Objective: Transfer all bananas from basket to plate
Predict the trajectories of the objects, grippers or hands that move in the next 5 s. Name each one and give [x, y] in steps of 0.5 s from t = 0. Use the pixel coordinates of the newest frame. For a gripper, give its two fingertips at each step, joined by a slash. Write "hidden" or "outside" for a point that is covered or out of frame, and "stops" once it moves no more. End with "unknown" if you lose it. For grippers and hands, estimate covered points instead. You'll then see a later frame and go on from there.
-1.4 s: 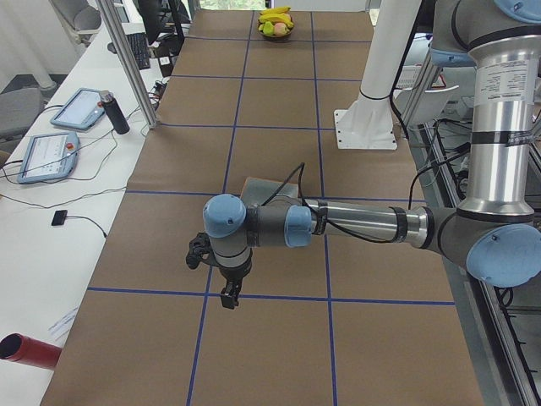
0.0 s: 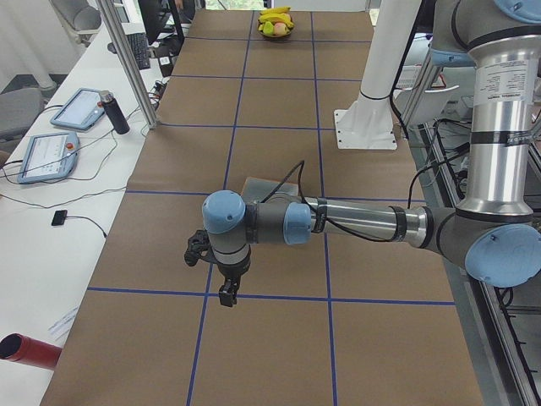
robot's left gripper: [233, 301]/[244, 271] [230, 296]/[242, 267] [231, 297]/[243, 268] [229, 302]/[241, 272] [228, 302]/[240, 273] [226, 300]/[239, 271] [225, 300]/[238, 271] [225, 301]/[238, 272] [224, 300]/[237, 271] stops
robot's right gripper: [266, 8]/[266, 1] [265, 9]/[265, 2] [267, 15]/[267, 8] [273, 19]/[272, 13] [275, 20]/[275, 14] [275, 21]/[274, 15] [274, 21]/[273, 15] [274, 22]/[273, 17] [274, 22]/[273, 18] [273, 18]/[272, 15] [270, 9]/[270, 6]

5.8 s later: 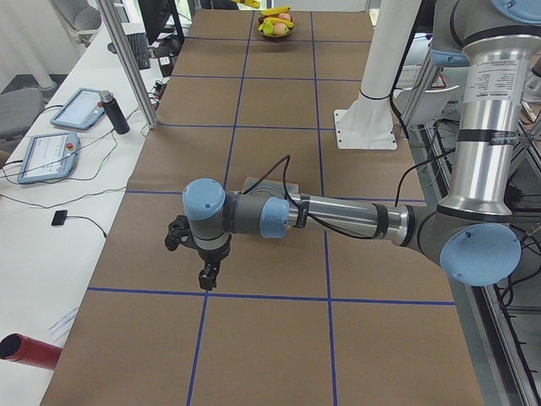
curved yellow banana: [246, 3] [248, 18] [250, 34] [253, 49] [264, 58] [274, 65] [275, 66] stops
robot's left gripper: [213, 284]/[225, 256] [200, 238]/[208, 211] [204, 166]/[206, 142] [227, 120]/[225, 97] [240, 94]/[235, 71] [258, 85]/[254, 61] [269, 83]/[270, 60] [275, 81]/[279, 59] [284, 79]/[289, 57] [287, 79]/[292, 59] [288, 78]/[293, 59]
robot's right gripper: [243, 4]/[243, 3] [234, 20]/[236, 20] [239, 39]/[241, 39] [251, 54]/[254, 53] [264, 64]/[266, 64] [270, 70]/[272, 69] stops

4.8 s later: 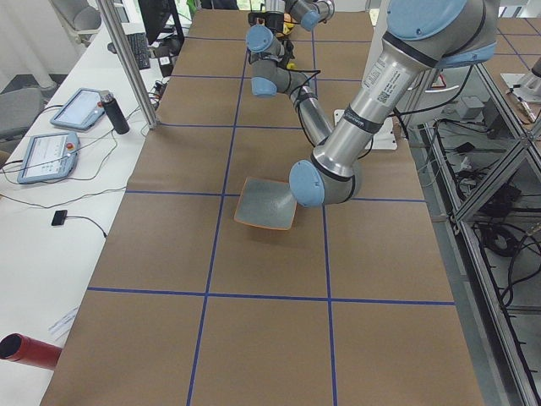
curved yellow banana: [278, 65] [279, 65] [280, 66] [281, 66] [282, 66] [283, 66] [283, 66] [273, 76] [259, 89] [246, 102] [246, 128]
robot's left gripper: [288, 78]/[292, 59] [289, 78]/[294, 60] [290, 78]/[294, 62] [291, 78]/[294, 64] [291, 78]/[294, 65] [293, 76]/[295, 67] [294, 75]/[295, 67] [292, 78]/[294, 69] [283, 87]/[284, 78] [270, 104]/[270, 95] [257, 136]/[259, 127]
robot's right gripper: [271, 68]/[272, 68] [273, 68]/[273, 69] [274, 70]/[274, 70] [275, 71]/[275, 71] [276, 71]/[276, 71] [275, 71]/[276, 71] [274, 69]/[275, 70] [273, 64]/[274, 65] [260, 50]/[264, 51] [242, 36]/[248, 37] [235, 33]/[239, 31]

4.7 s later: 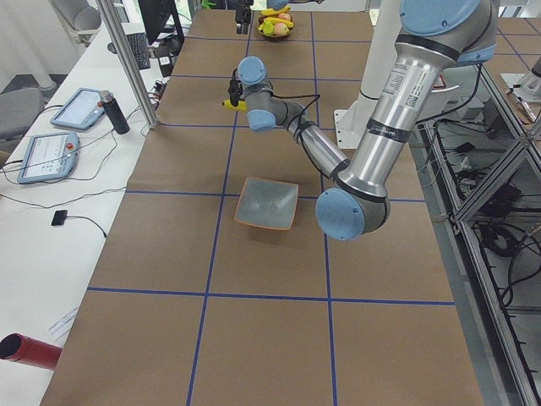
curved yellow banana: [242, 106] [247, 137] [253, 169] [259, 178] [265, 187] [267, 191] [268, 195] [269, 198] stops
robot's left gripper: [265, 113]/[265, 104] [256, 147]/[258, 139] [267, 182]/[271, 175] [275, 198]/[278, 191] [280, 200]/[284, 194] [279, 206]/[284, 200] [270, 209]/[284, 195] [264, 195]/[277, 179] [256, 177]/[268, 161] [252, 173]/[265, 157] [250, 169]/[262, 153]
robot's right gripper: [239, 35]/[244, 35] [234, 32]/[237, 30] [235, 34]/[238, 30] [237, 34]/[239, 30] [236, 35]/[239, 31] [236, 35]/[238, 31] [236, 35]/[238, 31] [234, 30]/[236, 25] [241, 16]/[240, 9] [256, 6]/outside [268, 5]/outside

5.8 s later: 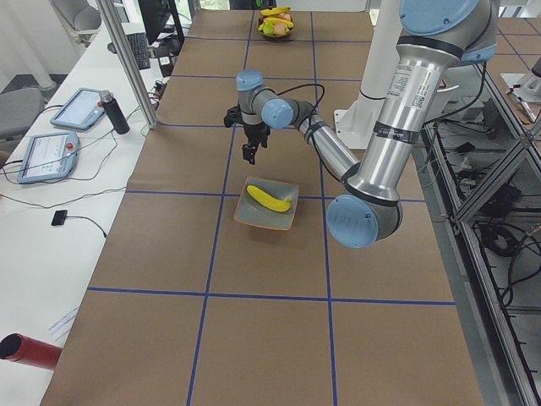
robot's right gripper: [271, 10]/[267, 1] [278, 12]/[274, 4] [282, 11]/[281, 2] [281, 8]/[282, 0] [281, 10]/[283, 3] [282, 11]/[285, 4] [281, 11]/[283, 4] [281, 11]/[284, 4] [282, 12]/[285, 5] stops

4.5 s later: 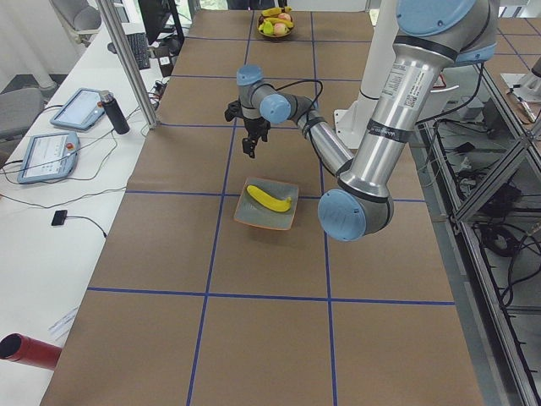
straighter yellow banana: [276, 11] [273, 10] [256, 11] [236, 11] [218, 13] [222, 42] [236, 55] [252, 60] [257, 62] [260, 63] [261, 63]
robot's left gripper: [253, 157]/[264, 142] [253, 157]/[264, 143] [253, 159]/[264, 144] [252, 155]/[263, 140] [250, 145]/[259, 129] [244, 133]/[250, 115] [243, 116]/[247, 96] [250, 94]/[252, 72] [251, 76]/[253, 54] [246, 79]/[247, 56] [245, 80]/[245, 57]
robot's right gripper: [284, 13]/[286, 7] [282, 12]/[283, 9] [275, 3]/outside outside [227, 16]/[229, 13] [230, 49]/[232, 47] [250, 63]/[253, 61] [264, 65]/[266, 64] [269, 68]/[272, 67] stops

